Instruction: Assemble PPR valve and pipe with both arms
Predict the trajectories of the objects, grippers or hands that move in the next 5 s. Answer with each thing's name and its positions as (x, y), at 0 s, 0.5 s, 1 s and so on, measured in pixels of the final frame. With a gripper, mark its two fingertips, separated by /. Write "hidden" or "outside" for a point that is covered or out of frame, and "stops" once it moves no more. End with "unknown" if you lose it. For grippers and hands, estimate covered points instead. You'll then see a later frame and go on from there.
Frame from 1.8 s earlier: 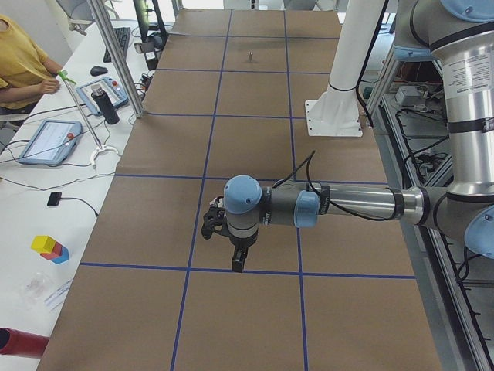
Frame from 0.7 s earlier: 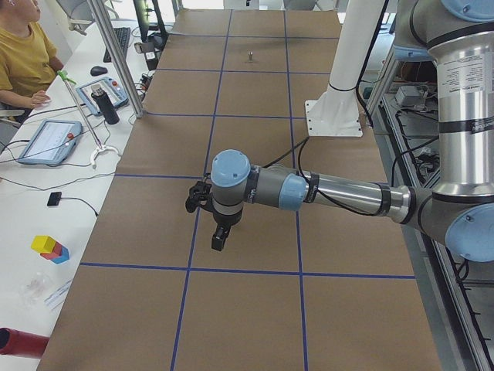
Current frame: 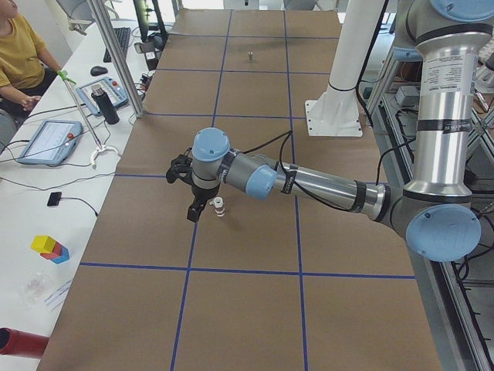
white PPR valve: (219, 206) (219, 206) (219, 206) (219, 206) (218, 196) (215, 178) (212, 160) (219, 136) (230, 110) stops
robot's left gripper: (196, 218)/(209, 196) (205, 207)/(218, 189) (213, 207)/(224, 191) (214, 214)/(224, 198) (214, 213)/(222, 200) (215, 199)/(220, 191) (209, 168)/(212, 160) (222, 134)/(223, 127) (233, 109)/(232, 103) stops

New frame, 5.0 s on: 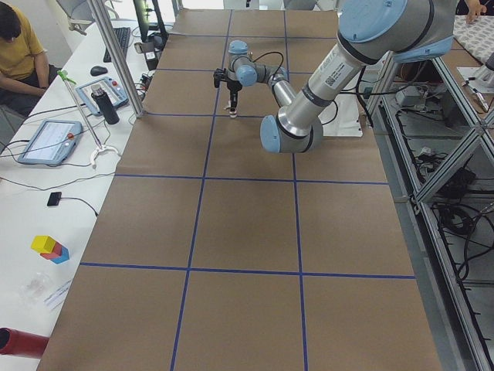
robot's left gripper: (232, 111)/(232, 106) (232, 110)/(233, 99) (229, 105)/(233, 93) (205, 138)/(216, 126) (180, 198)/(198, 181) (180, 260)/(198, 235) (183, 267)/(200, 242) stops
robot's right gripper: (247, 9)/(245, 1) (248, 9)/(245, 1) (248, 9)/(245, 2) (247, 8)/(245, 1) (247, 12)/(247, 6) (249, 29)/(249, 23) (250, 43)/(251, 36) (248, 52)/(249, 45) (249, 56)/(250, 50) (251, 59)/(251, 53) (251, 59)/(251, 54)

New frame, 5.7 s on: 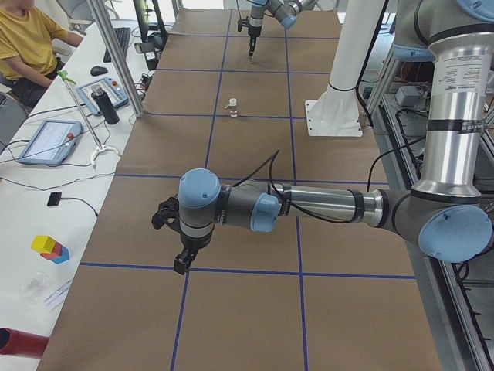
small metal pipe fitting: (250, 56) (242, 54) (235, 53) (227, 64) (228, 74) (229, 84) (231, 94) stops
robot's left gripper: (186, 270)/(203, 245) (199, 278)/(209, 250) (213, 282)/(220, 252) (215, 281)/(223, 252) (213, 276)/(222, 248) stops
robot's right gripper: (250, 57)/(250, 55) (244, 52)/(244, 50) (235, 52)/(235, 49) (227, 62)/(229, 59) (220, 79)/(222, 77) (227, 93)/(229, 90) (231, 96)/(233, 92) stops

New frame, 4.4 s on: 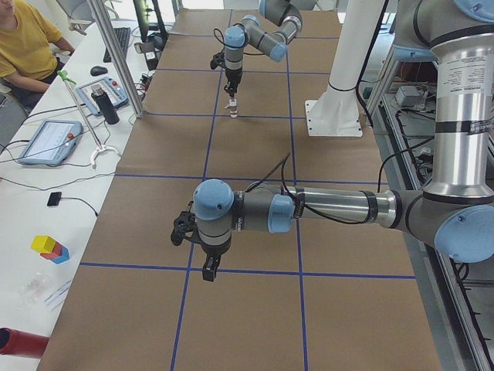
robot's left gripper: (212, 275)/(222, 247) (212, 275)/(221, 246) (211, 274)/(221, 246) (212, 275)/(221, 247) (214, 276)/(223, 248) (214, 276)/(223, 248) (214, 273)/(223, 245) (215, 269)/(224, 241) (217, 260)/(227, 233) (228, 267)/(237, 239) (233, 270)/(240, 242)
robot's right gripper: (231, 97)/(234, 93) (232, 97)/(234, 94) (232, 98)/(235, 93) (227, 97)/(235, 85) (208, 70)/(216, 60) (199, 32)/(203, 22) (212, 9)/(212, 1) (233, 4)/outside (239, 1)/outside stops

